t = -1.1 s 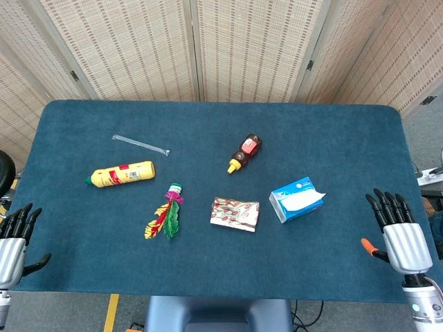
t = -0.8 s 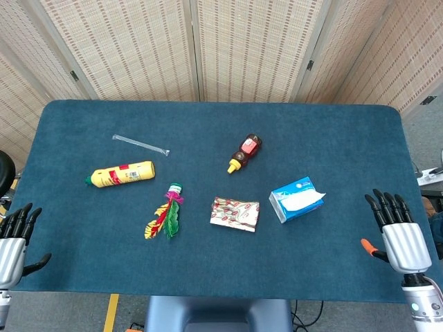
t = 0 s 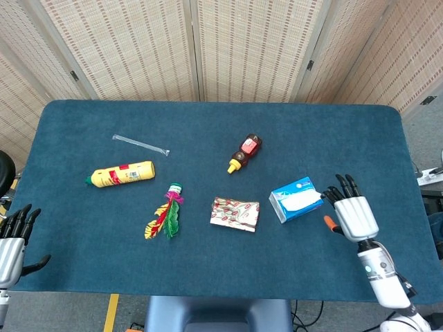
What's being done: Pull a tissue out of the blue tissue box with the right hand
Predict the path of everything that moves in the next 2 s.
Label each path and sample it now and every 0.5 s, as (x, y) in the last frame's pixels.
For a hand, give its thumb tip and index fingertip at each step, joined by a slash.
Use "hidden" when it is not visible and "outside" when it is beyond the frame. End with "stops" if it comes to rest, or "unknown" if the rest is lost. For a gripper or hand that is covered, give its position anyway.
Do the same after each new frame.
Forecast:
white tissue: (301, 201) (301, 201) (298, 201) (292, 221) (315, 234)
right hand: (326, 218)/(323, 195) (312, 210)/(311, 199) (309, 207)/(308, 199) (319, 229)/(318, 221) (341, 241)/(337, 215)

